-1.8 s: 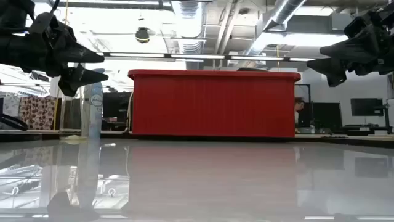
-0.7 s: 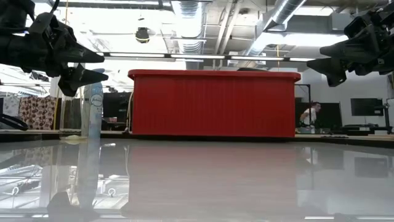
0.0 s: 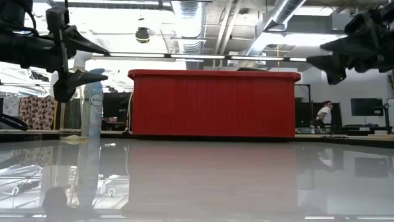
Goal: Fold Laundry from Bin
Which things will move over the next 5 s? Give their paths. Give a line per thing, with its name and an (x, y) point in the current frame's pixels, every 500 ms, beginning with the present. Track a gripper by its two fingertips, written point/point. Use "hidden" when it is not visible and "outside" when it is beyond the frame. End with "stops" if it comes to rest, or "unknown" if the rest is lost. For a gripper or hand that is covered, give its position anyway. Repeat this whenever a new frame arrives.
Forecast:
blue denim jeans: (231, 93) (231, 93) (231, 93) (231, 93) (231, 93) (231, 93) (231, 93) (231, 93) (231, 94) (237, 83) (220, 46)
robot's left gripper: (108, 75)/(108, 53) (103, 82)/(109, 63) (111, 38)/(109, 14) (158, 4)/outside (198, 55)/(208, 45) (197, 87)/(207, 84) (199, 99)/(210, 94) (210, 121)/(219, 115) (226, 100)/(226, 100) (225, 49)/(225, 49) outside
robot's right gripper: (319, 46)/(306, 61) (303, 47)/(300, 62) (302, 36)/(300, 54) (305, 29)/(305, 46) (305, 33)/(305, 49) (305, 33)/(305, 49) (304, 34)/(305, 50) (304, 34)/(305, 50) (305, 33)/(305, 49) (305, 34)/(305, 50) (302, 40)/(304, 55)

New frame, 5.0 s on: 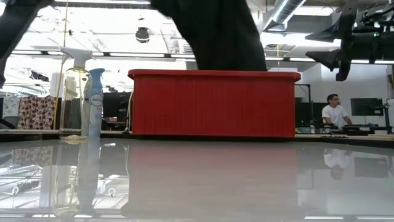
blue denim jeans: (220, 46) (191, 79) (162, 112) (151, 125) (151, 125) (159, 123) (161, 123) (161, 123) (163, 122) (193, 108) (222, 98)
robot's left gripper: outside outside outside outside (211, 4)/(211, 4) (196, 45)/(196, 45) (189, 73)/(190, 72) (184, 75)/(192, 72) (184, 76)/(193, 72) (186, 74)/(194, 71) (189, 71)/(197, 67)
robot's right gripper: (302, 40)/(304, 55) (301, 48)/(304, 62) (298, 69)/(304, 81) (284, 88)/(288, 93) (256, 85)/(256, 85) (245, 90)/(245, 90) (252, 82)/(256, 84) (234, 66)/(243, 78) (227, 82)/(231, 86) (224, 14)/(224, 14) outside

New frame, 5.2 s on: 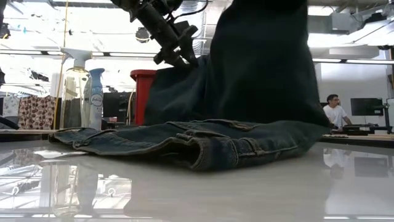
blue denim jeans: (228, 97) (249, 99) (262, 126) (248, 122) (243, 120) (243, 120) (246, 121) (254, 120) (230, 111) (145, 102) (142, 102)
robot's left gripper: (191, 70)/(198, 66) (182, 76)/(188, 67) (178, 58)/(187, 45) (136, 43)/(144, 29) (90, 62)/(103, 64) (95, 110)/(107, 107) (100, 135)/(112, 133) (115, 150)/(121, 147) (140, 61)/(140, 61) (106, 4)/(106, 3) (83, 9)/(83, 9)
robot's right gripper: outside outside outside (369, 39)/(358, 53) outside/(338, 5) outside/(331, 2) outside outside outside/(271, 2) outside (191, 32)/(192, 31)

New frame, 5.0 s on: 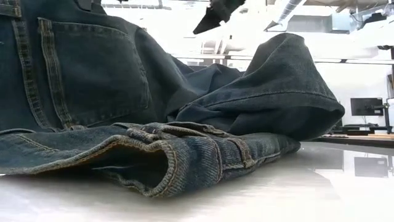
blue denim jeans: (142, 102) (140, 104) (139, 107) (140, 112) (142, 117) (139, 117) (149, 79) (148, 68) (151, 77) (172, 80) (206, 52)
robot's left gripper: (83, 9)/(83, 9) (67, 1)/(67, 1) outside outside outside (17, 10)/(17, 9) (117, 13)/(117, 13) outside outside outside outside
robot's right gripper: (191, 32)/(192, 31) (172, 57)/(167, 51) (170, 63)/(164, 56) (158, 58)/(153, 51) (155, 73)/(149, 66) (168, 57)/(168, 57) (220, 13)/(220, 13) outside outside outside outside

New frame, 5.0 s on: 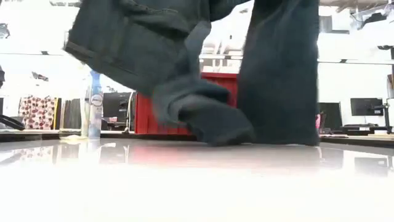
blue denim jeans: (206, 52) (234, 49) (206, 74) (194, 77) (192, 78) (192, 78) (192, 78) (196, 77) (200, 75) (212, 85) (218, 89)
robot's right gripper: outside outside outside outside (229, 49)/(230, 53) (216, 98)/(216, 101) (218, 127)/(216, 128) (232, 114)/(232, 114) (270, 43)/(271, 43) (295, 7)/(296, 7) outside

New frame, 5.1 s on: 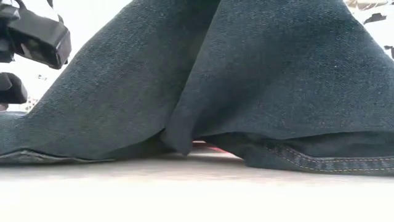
blue denim jeans: (219, 89) (228, 93) (241, 96) (253, 100) (259, 102) (236, 101) (220, 100) (217, 99) (214, 98) stops
robot's left gripper: outside outside (86, 6)/outside (36, 48)/(25, 17) (127, 99)/(132, 96) (102, 151)/(102, 151) (69, 142)/(69, 142) (66, 143)/(66, 143) (67, 143)/(67, 143) (70, 143)/(70, 143) (72, 143)/(72, 143)
robot's right gripper: outside outside outside outside outside outside (297, 14)/(297, 14) (302, 28)/(304, 20) (305, 40)/(304, 35) (300, 52)/(300, 52) (336, 93)/(329, 90)

